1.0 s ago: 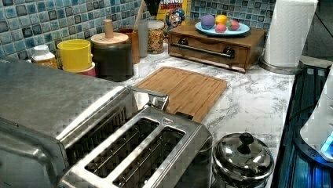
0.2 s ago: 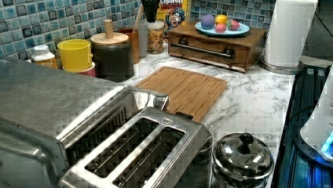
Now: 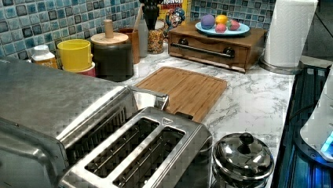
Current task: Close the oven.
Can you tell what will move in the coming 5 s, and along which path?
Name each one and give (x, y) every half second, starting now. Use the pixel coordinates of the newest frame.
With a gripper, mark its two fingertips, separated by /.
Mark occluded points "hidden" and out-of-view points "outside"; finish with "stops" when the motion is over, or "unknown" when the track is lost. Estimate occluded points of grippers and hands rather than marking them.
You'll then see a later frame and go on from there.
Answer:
toaster oven door: (115, 104) (115, 104) (115, 104) (115, 104) (115, 104) (115, 104) (115, 104) (113, 102) (108, 97) (102, 93) (95, 91)
black robot gripper: (150, 30)/(152, 29) (145, 50)/(147, 49) (139, 61)/(142, 59) (136, 79)/(139, 77) (136, 90)/(139, 88) (134, 93)/(137, 91) (134, 92)/(137, 90) (133, 88)/(136, 86) (120, 80)/(123, 78) (105, 73)/(109, 71) (86, 66)/(91, 64)

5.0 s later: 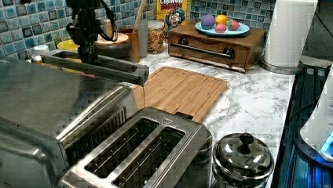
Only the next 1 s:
black robot gripper: (86, 66)/(91, 64) (75, 65)/(79, 64) (75, 29)/(80, 28)

